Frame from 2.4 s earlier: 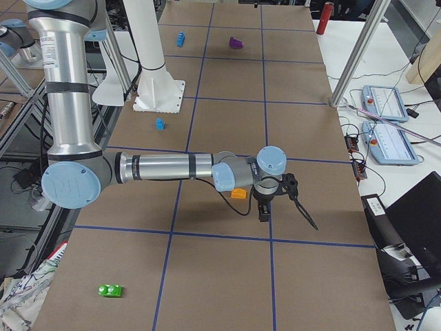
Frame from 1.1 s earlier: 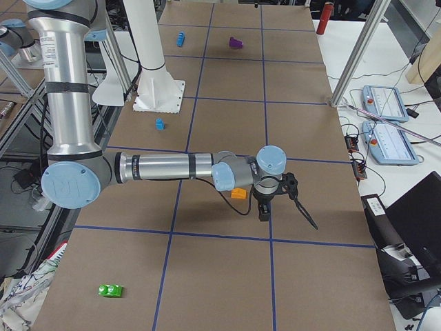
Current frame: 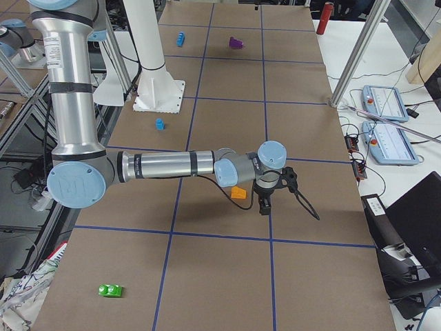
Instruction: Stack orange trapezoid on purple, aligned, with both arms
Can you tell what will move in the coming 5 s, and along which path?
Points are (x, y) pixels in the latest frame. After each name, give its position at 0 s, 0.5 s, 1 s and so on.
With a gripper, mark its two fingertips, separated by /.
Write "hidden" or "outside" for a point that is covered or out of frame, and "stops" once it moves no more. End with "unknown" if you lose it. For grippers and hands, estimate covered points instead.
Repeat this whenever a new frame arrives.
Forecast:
purple trapezoid block: (236, 43) (236, 43) (236, 43) (236, 43) (236, 43) (236, 45) (238, 47) (240, 50) (240, 66) (239, 82) (237, 93)
robot's left gripper: (257, 6)/(255, 11) (255, 16)/(253, 21) (249, 26)/(247, 32) (241, 36)/(240, 42) (238, 40)/(235, 47) (235, 40)/(233, 47) (233, 44)/(232, 46) (238, 49)/(237, 51) (237, 67)/(236, 69) (238, 86)/(238, 89) (235, 94)/(234, 97)
robot's right gripper: (258, 191)/(262, 212) (256, 192)/(261, 213) (255, 191)/(260, 212) (253, 190)/(258, 210) (251, 190)/(257, 210) (251, 190)/(256, 209) (251, 189)/(256, 209) (250, 188)/(256, 207) (251, 186)/(257, 205) stops

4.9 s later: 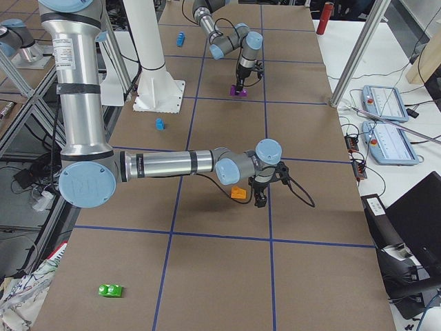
orange trapezoid block: (238, 193) (238, 193) (238, 193) (238, 193) (238, 193) (238, 193) (239, 182) (240, 147) (241, 112) (238, 95) (234, 91)
robot's left gripper: (236, 92)/(235, 96) (234, 95)/(233, 99) (234, 95)/(233, 100) (237, 91)/(236, 100) (238, 90)/(237, 99) (238, 90)/(238, 99) (239, 89)/(239, 98) (248, 79)/(248, 87) (251, 60)/(250, 67) (252, 48)/(250, 56) (251, 47)/(250, 55)
robot's right gripper: (251, 185)/(257, 204) (251, 184)/(257, 204) (249, 184)/(254, 202) (244, 180)/(246, 199) (239, 182)/(240, 200) (237, 185)/(237, 201) (236, 189)/(237, 196) (246, 152)/(246, 158) (243, 108)/(243, 113) (236, 91)/(236, 95) (231, 89)/(231, 94)

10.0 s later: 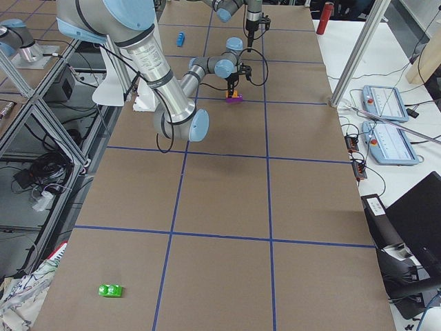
robot's left gripper: (249, 46)/(248, 53) (249, 46)/(248, 53) (250, 42)/(248, 49) (254, 27)/(252, 33) (261, 8)/(256, 14) outside/(256, 3) outside/(255, 2) outside/(255, 2) outside/(255, 1) outside/(252, 0) outside/(250, 0)
robot's right gripper: (229, 94)/(229, 98) (230, 91)/(231, 98) (238, 81)/(238, 92) (251, 109)/(252, 123) (250, 155)/(253, 172) (239, 183)/(241, 203) (238, 191)/(239, 212) (237, 195)/(237, 217) (240, 202)/(238, 225) (249, 206)/(247, 228) (250, 206)/(248, 229)

